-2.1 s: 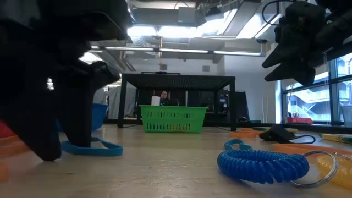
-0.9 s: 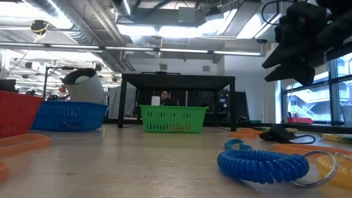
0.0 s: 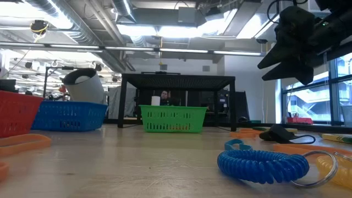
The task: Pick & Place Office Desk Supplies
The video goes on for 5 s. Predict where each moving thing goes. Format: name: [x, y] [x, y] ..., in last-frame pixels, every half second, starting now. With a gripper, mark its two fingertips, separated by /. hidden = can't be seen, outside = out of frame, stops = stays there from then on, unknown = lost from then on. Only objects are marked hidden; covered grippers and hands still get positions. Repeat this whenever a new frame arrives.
robot's left gripper: outside [70, 56]/[70, 56] [57, 112]/[57, 112] [63, 105]/[67, 104] [78, 48]/[75, 34] outside outside outside outside outside outside

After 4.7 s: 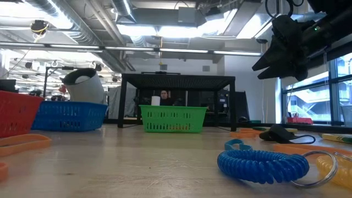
black rubber band: [276, 135] [276, 135] [276, 135] [276, 135] [276, 135] [276, 135] [276, 135] [276, 135] [276, 135] [276, 135] [279, 126]
robot's left gripper: outside [83, 9]/[83, 8] outside outside [119, 3]/outside [78, 83]/[80, 82] [75, 89]/[78, 87] [75, 89]/[79, 86] [75, 89]/[79, 87] [76, 89]/[79, 86] [82, 85]/[85, 82]
robot's right gripper: [253, 70]/[258, 78] [253, 70]/[259, 79] [256, 69]/[260, 80] [260, 68]/[263, 81] [255, 68]/[260, 80] [251, 68]/[257, 80] [251, 62]/[256, 72] [276, 90]/[271, 94] [286, 132]/[274, 130] [287, 145]/[277, 141] [283, 136]/[282, 135]

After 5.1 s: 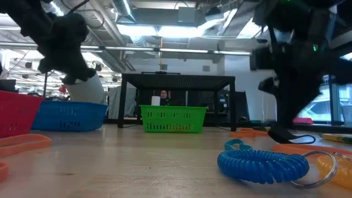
black rubber band: [281, 123] [222, 36] [207, 15] [198, 3] [197, 3] [192, 3] [173, 17] [95, 78] [55, 97] hidden hidden
robot's left gripper: [89, 80]/[91, 76] [124, 34]/[125, 26] outside outside outside outside [186, 10]/[186, 10] [96, 85]/[96, 85] [58, 107]/[59, 107] [60, 106]/[63, 107] [81, 80]/[84, 79]
robot's right gripper: [278, 125]/[278, 125] [219, 41]/[220, 41] [195, 2]/[195, 3] outside outside outside outside/[210, 16] [240, 66]/[245, 76] [244, 98]/[248, 102] [248, 113]/[255, 115] [259, 133]/[261, 131]

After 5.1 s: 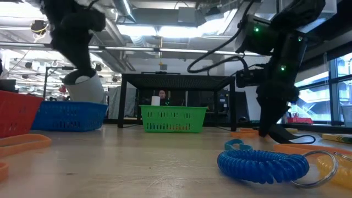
orange rubber band: [255, 132] [255, 132] [255, 132] [255, 132] [245, 106] [219, 41] [206, 12] [203, 7] [200, 3] [184, 12] [113, 55]
robot's left gripper: [87, 73]/[91, 72] [95, 64]/[99, 62] [95, 64]/[99, 62] [95, 64]/[99, 62] [97, 61]/[101, 57] [144, 13]/[146, 2] outside outside outside outside [123, 54]/[123, 54]
robot's right gripper: [261, 135]/[261, 133] [261, 137]/[259, 134] [260, 138]/[261, 136] [262, 137]/[263, 137] [263, 125]/[263, 125] [218, 35]/[218, 36] outside outside outside outside [260, 5]/[253, 29]

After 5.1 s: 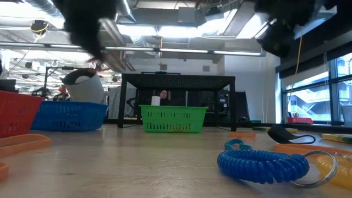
wide black rubber band: [291, 135] [291, 135] [291, 135] [291, 135] [291, 135] [287, 134] [257, 58] hidden hidden hidden hidden
orange rubber band: [99, 64] [78, 81] [56, 98] hidden hidden hidden hidden hidden hidden hidden hidden
robot's left gripper: [100, 66]/[100, 66] [70, 85]/[70, 85] [57, 98]/[58, 98] [62, 89]/[66, 90] [90, 50]/[96, 47] [119, 20]/[124, 13] [124, 20]/[129, 11] outside outside outside outside
robot's right gripper: [269, 26]/[263, 46] [282, 76]/[279, 86] [283, 98]/[284, 107] [281, 110]/[279, 121] [279, 135]/[273, 139] [277, 144]/[277, 144] [253, 69]/[253, 70] outside outside outside outside

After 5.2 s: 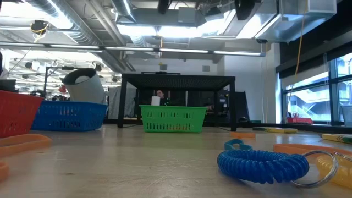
orange rubber band: [243, 135] [243, 135] [243, 135] [243, 135] [243, 135] [243, 135] [243, 135] [243, 135] [237, 109] [220, 50] [201, 6]
robot's left gripper: outside [147, 56]/[147, 55] [77, 83]/[77, 83] [63, 110]/[64, 110] [57, 112]/[63, 112] [71, 78]/[77, 74] [78, 61]/[84, 55] [80, 58]/[85, 52] [82, 58]/[86, 51] [136, 19]/[137, 8] outside
robot's right gripper: outside [243, 13]/[240, 35] [256, 37]/[254, 55] [251, 71]/[253, 83] [253, 112]/[261, 120] [273, 117]/[257, 120] [253, 137]/[242, 133] [250, 143]/[246, 142] [248, 126]/[248, 126] [212, 6]/[212, 7] outside

